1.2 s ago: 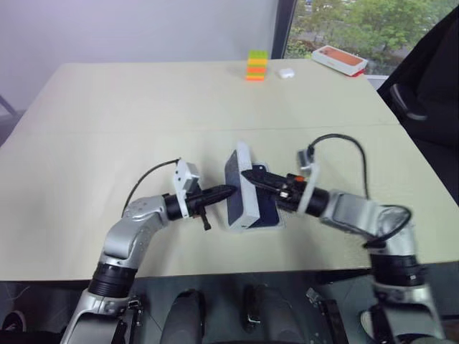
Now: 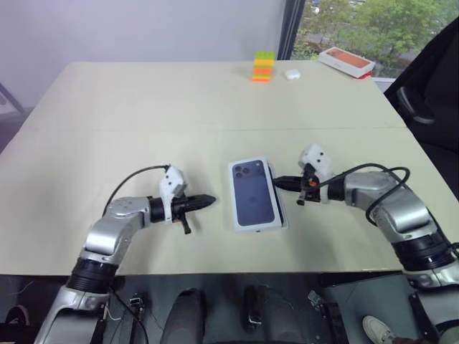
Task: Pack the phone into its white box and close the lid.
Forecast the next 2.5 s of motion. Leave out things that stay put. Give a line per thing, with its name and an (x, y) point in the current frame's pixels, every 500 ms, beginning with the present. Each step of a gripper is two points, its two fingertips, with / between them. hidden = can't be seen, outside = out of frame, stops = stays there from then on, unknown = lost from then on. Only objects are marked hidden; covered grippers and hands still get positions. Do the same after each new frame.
left gripper: (216, 199)/(215, 200) (230, 199)/(230, 200) (236, 193)/(236, 195) (234, 182)/(233, 184) (249, 171)/(248, 174) (245, 199)/(245, 201)
right gripper: (273, 181)/(273, 183) (277, 186)/(277, 188) (283, 187)/(284, 189) (288, 173)/(289, 176) (275, 178)/(276, 180) (275, 204)/(275, 206)

